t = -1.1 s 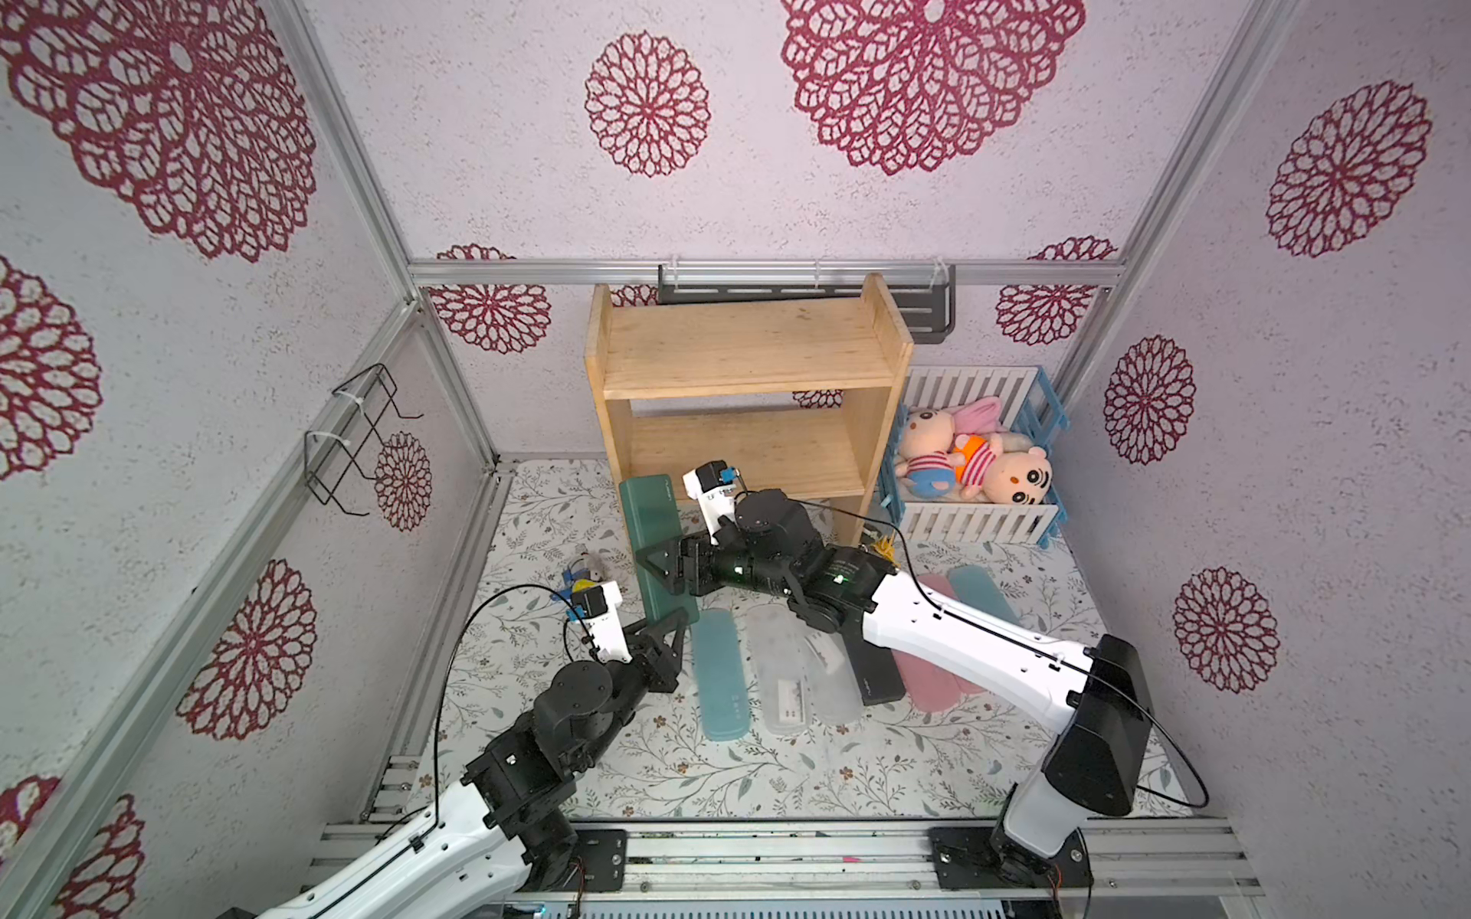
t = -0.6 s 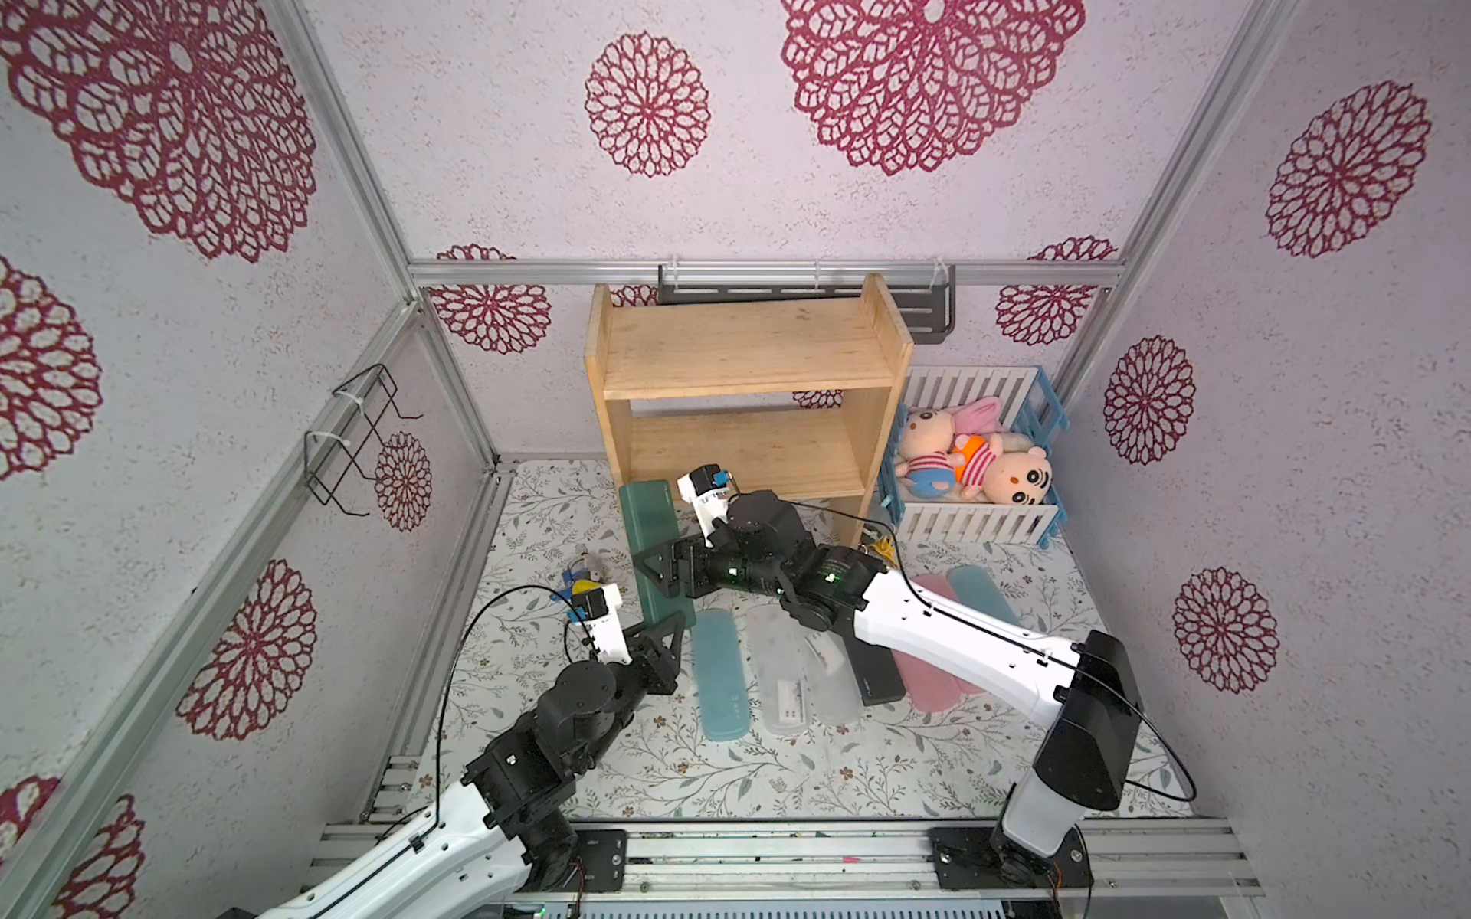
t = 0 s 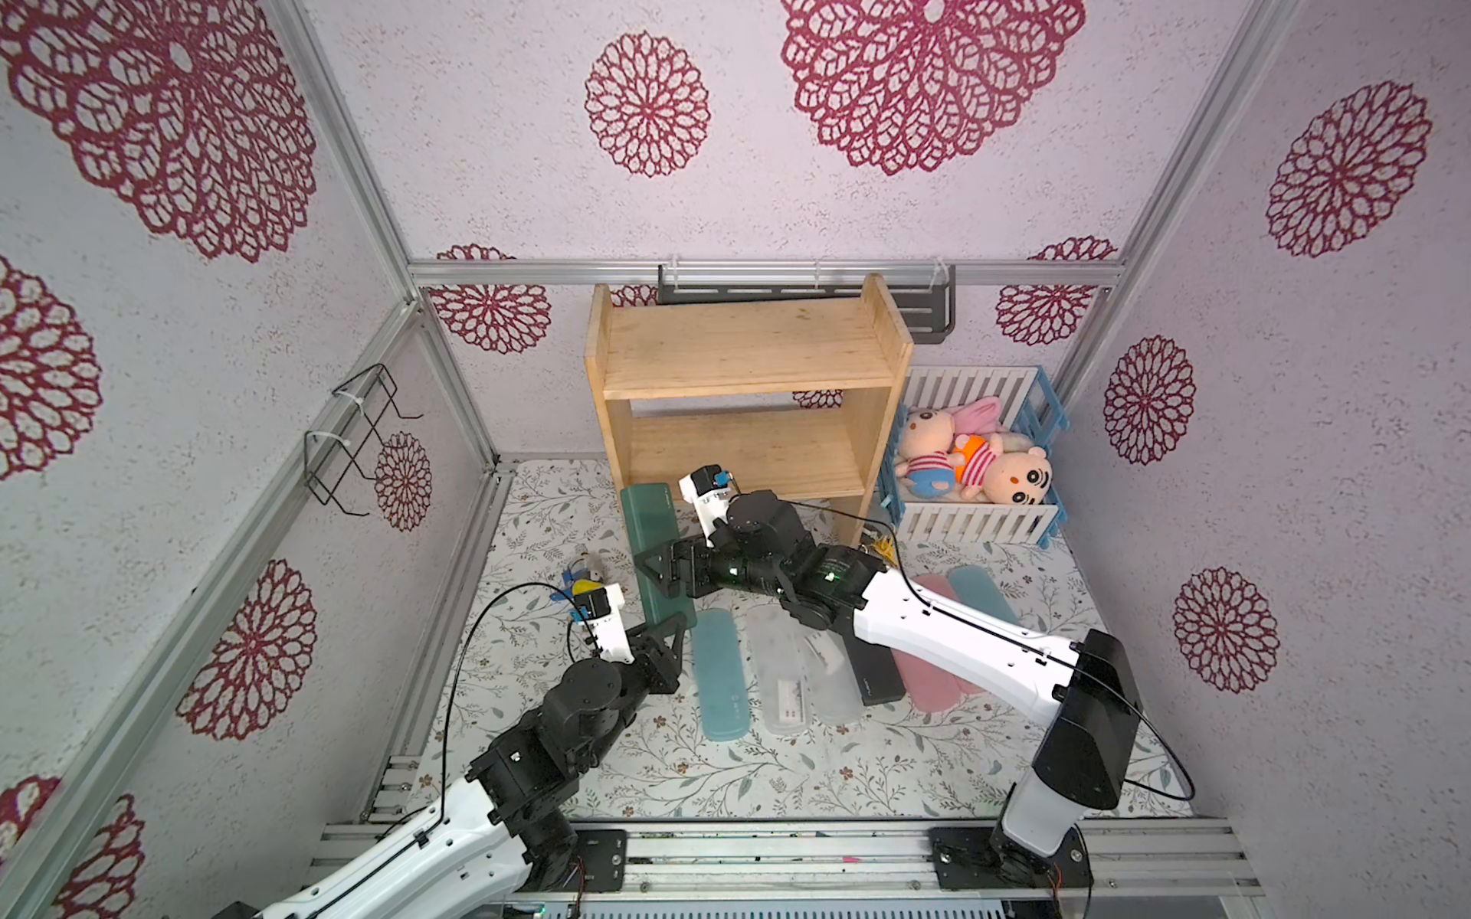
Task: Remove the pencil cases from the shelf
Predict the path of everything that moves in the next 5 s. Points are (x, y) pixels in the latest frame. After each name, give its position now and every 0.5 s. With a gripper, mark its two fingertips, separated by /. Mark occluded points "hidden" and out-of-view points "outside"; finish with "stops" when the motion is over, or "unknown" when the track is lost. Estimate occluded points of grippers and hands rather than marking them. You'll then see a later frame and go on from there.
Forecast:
dark green pencil case: (657, 556) (657, 558) (668, 567) (680, 601) (667, 651) (660, 673) stops
robot's left gripper: (672, 618)/(677, 617) (671, 620)/(676, 619) (654, 622)/(686, 618) (554, 637)/(610, 609) (506, 646)/(570, 613) (502, 656)/(567, 623) (502, 647)/(570, 616) (517, 579)/(588, 557) (460, 590)/(524, 561) (475, 598)/(536, 577) (505, 600)/(562, 583)
robot's right gripper: (636, 561)/(680, 548) (633, 563)/(682, 549) (638, 567)/(677, 556) (687, 618)/(728, 610) (627, 655)/(669, 647) (636, 673)/(683, 668) (632, 654)/(690, 642) (791, 553)/(859, 541) (954, 506)/(1020, 520) (939, 567)/(998, 575) (926, 576)/(986, 577)

